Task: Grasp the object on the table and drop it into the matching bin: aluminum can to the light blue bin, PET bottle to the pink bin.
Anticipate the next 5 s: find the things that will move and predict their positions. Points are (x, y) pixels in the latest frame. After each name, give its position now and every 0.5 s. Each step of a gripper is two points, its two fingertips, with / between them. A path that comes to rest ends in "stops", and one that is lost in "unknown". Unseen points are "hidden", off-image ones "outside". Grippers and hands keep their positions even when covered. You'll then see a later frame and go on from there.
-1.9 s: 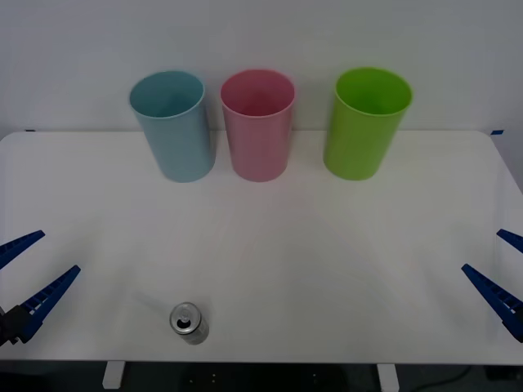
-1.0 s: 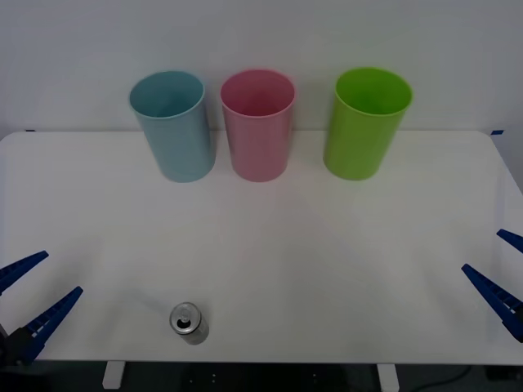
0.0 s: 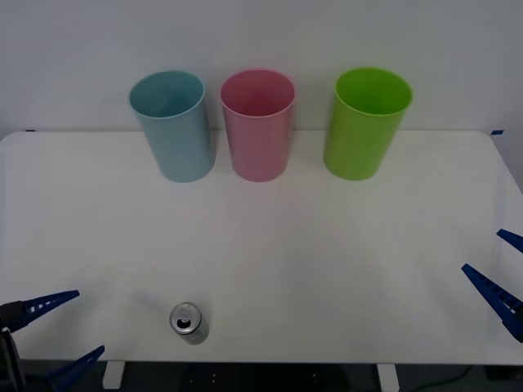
aluminum can: (189, 323) (189, 323) (189, 323) (189, 323) (189, 323) (189, 323) (189, 323) (188, 320) (190, 311) (169, 287) (152, 252)
robot's left gripper: (100, 344)/(76, 294) (123, 355)/(105, 301) (145, 363)/(129, 307) (168, 357)/(149, 303) (184, 350)/(164, 299) (203, 344)/(183, 294) (210, 340)/(191, 291) (206, 326)/(196, 300) (205, 304)/(204, 301) (184, 278)/(183, 275) (161, 242)/(158, 241)

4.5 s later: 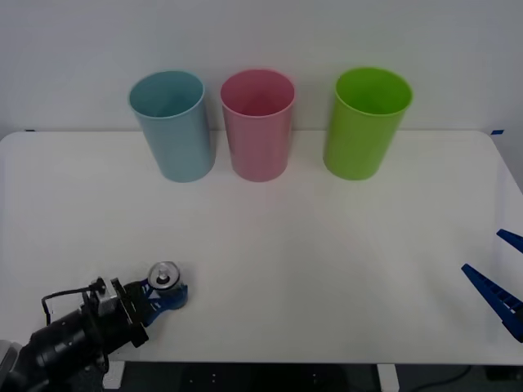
aluminum can: (168, 285) (151, 250) (134, 214) (119, 177) (115, 134) (108, 91) (100, 59) (109, 45) (121, 33) (141, 30) (150, 30)
robot's left gripper: (182, 275)/(180, 273) (159, 240)/(157, 239) (137, 207)/(135, 205) (131, 166)/(129, 165) (127, 122)/(125, 121) (119, 76)/(117, 76) (111, 46)/(109, 45) (119, 34)/(116, 33) (133, 26)/(131, 25) (154, 23)/(152, 23) (163, 26)/(155, 24)

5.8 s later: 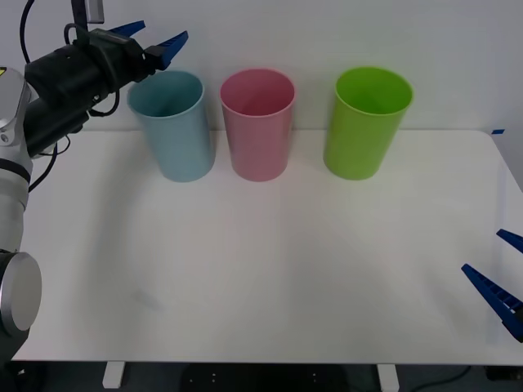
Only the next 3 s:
robot's left gripper: (182, 32)/(143, 23) (164, 51)/(130, 41) (134, 85)/(103, 71) (92, 134)/(60, 113) (58, 176)/(26, 150) (37, 217)/(5, 188) (27, 239)/outside

